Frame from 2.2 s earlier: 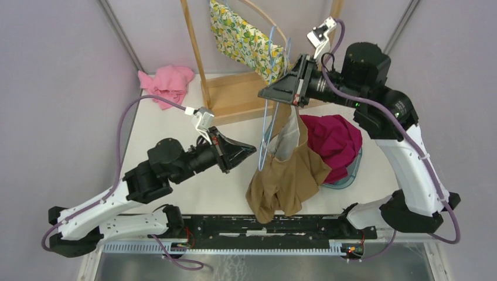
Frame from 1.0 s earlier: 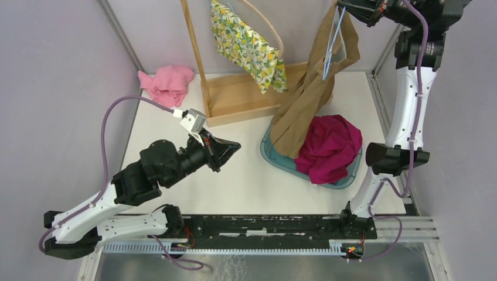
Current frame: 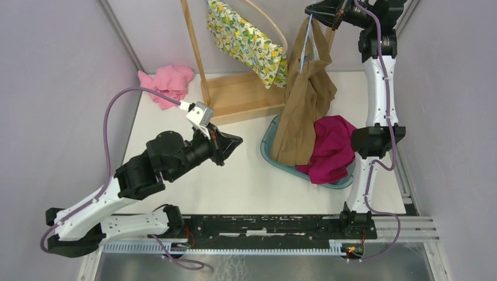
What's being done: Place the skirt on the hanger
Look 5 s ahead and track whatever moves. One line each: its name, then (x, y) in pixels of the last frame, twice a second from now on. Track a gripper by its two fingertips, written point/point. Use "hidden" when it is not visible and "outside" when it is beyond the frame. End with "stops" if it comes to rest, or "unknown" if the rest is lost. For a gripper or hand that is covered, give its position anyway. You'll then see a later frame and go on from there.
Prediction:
brown skirt: (304, 97) (304, 102) (304, 105) (307, 105) (312, 107) (316, 109) (319, 111) (321, 116) (321, 121) (314, 124) (309, 113)
blue wire hanger: (308, 37) (304, 40) (304, 54) (319, 62) (327, 68) (335, 75) (341, 80) (344, 87) (339, 88) (324, 67) (316, 47)
lemon-print garment: (247, 43) (246, 44) (248, 45) (248, 45) (250, 43) (252, 40) (251, 41) (249, 51) (251, 63) (248, 76) (231, 74)
curved wooden hanger: (254, 12) (254, 12) (253, 13) (254, 14) (256, 11) (258, 9) (258, 10) (254, 21) (251, 36) (247, 46) (237, 45)
blue wire hanger: (221, 19) (218, 20) (220, 24) (221, 25) (226, 27) (231, 30) (232, 32) (230, 37) (230, 47) (225, 54) (208, 57)
wooden clothes rack: (262, 59) (262, 59) (262, 59) (262, 59) (262, 59) (262, 59) (262, 60) (262, 63) (261, 70) (258, 76) (250, 78)
teal plastic bin: (311, 151) (311, 151) (311, 151) (311, 151) (311, 151) (311, 151) (311, 151) (313, 153) (316, 159) (320, 164) (320, 164)
magenta cloth: (325, 148) (325, 148) (325, 148) (325, 148) (325, 148) (325, 148) (325, 148) (327, 150) (331, 155) stops
robot's left gripper: (242, 138)/(242, 138) (251, 129)/(253, 130) (265, 68)/(275, 70) (243, 93)/(257, 92) (238, 113)/(256, 113) (252, 93)/(268, 90) (260, 104)/(273, 101) (263, 113)/(274, 111) (263, 129)/(273, 128) (247, 139)/(257, 137) (231, 140)/(241, 138)
robot's right gripper: (306, 9)/(306, 9) (295, 23)/(295, 23) (298, 48)/(298, 48) (314, 50)/(314, 50) (325, 57)/(325, 57) (328, 72)/(328, 72) (335, 78)/(335, 78) (337, 81)/(337, 81) (337, 92)/(337, 92) (318, 61)/(318, 61) (312, 29)/(312, 29)

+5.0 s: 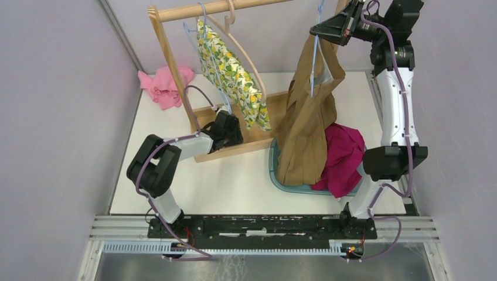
brown skirt: (309, 113) (304, 118) (300, 120) (298, 117) (296, 117) (295, 118) (295, 116) stops
blue wire hanger: (316, 47) (299, 50) (285, 48) (281, 46) (279, 45) (278, 45) (281, 45) stops
lemon-print garment: (231, 74) (238, 76) (231, 71) (236, 74) (238, 73) (235, 70) (233, 68) (234, 69) (235, 71) (233, 67) (234, 58)
curved wooden hanger: (237, 45) (235, 48) (233, 46) (235, 46) (235, 46) (234, 45) (233, 43) (234, 43) (234, 43) (232, 39) (236, 31)
blue wire hanger: (208, 57) (217, 54) (216, 54) (208, 54) (206, 54) (208, 54) (210, 54) (209, 54) (209, 54) (208, 49) (214, 41)
wooden clothes rack: (250, 78) (247, 78) (245, 78) (244, 78) (244, 78) (243, 78) (243, 78) (243, 78) (243, 78) (241, 74) (250, 66)
robot's left gripper: (231, 140)/(241, 138) (226, 142)/(237, 140) (225, 142)/(235, 140) (225, 142)/(236, 140) (226, 141)/(236, 139) (226, 141)/(237, 139) (225, 141)/(236, 139) (214, 143)/(228, 140) (196, 136)/(215, 127) (188, 124)/(204, 113) (194, 111)/(205, 103)
robot's right gripper: (312, 30)/(312, 30) (293, 40)/(293, 40) (282, 39)/(282, 39) (274, 32)/(274, 32) (269, 29)/(269, 29) (270, 36)/(271, 38) (290, 48)/(296, 58) (324, 55)/(334, 64) (322, 58)/(336, 64) (310, 60)/(323, 61) (318, 63)/(323, 63)

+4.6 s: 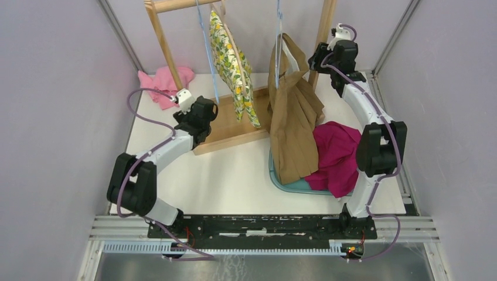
brown skirt: (295, 113) (297, 112) (297, 112) (297, 112) (294, 110) (289, 103) (286, 86) (280, 81) stops
lemon-print garment: (232, 67) (234, 57) (242, 54) (237, 59) (242, 54) (235, 59) (242, 56) (238, 58) (243, 56) stops
curved wooden hanger: (232, 39) (237, 30) (243, 25) (239, 27) (243, 25) (237, 26) (241, 25) stops
blue wire hanger: (208, 48) (215, 40) (220, 38) (213, 39) (223, 37) stops
wooden clothes rack: (241, 74) (252, 65) (259, 61) stops
magenta cloth: (333, 158) (333, 158) (333, 158) (333, 158) (332, 158) (329, 158) (325, 158) stops
robot's left gripper: (189, 122)/(204, 111) (196, 109)/(206, 102) (202, 106)/(215, 99) (199, 108)/(213, 100) (199, 120)/(213, 112) (200, 122)/(213, 114) (202, 123)/(215, 115) (202, 123)/(215, 115) (196, 121)/(213, 111) (190, 125)/(207, 115) (178, 131)/(198, 123)
robot's right gripper: (311, 60)/(321, 61) (320, 64)/(325, 64) (325, 74)/(337, 76) (322, 96)/(332, 98) (290, 97)/(296, 98) (273, 79)/(278, 80) (264, 58)/(268, 60) (268, 77)/(280, 82) (298, 76)/(319, 79) (322, 124)/(345, 127) (330, 135)/(353, 139)

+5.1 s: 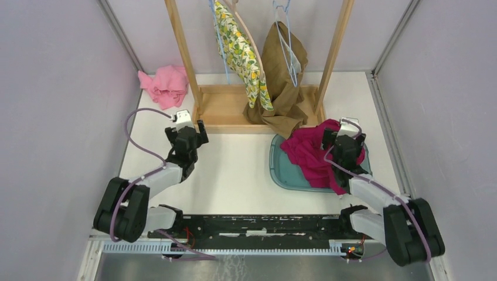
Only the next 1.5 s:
magenta cloth: (323, 155) (324, 145) stops

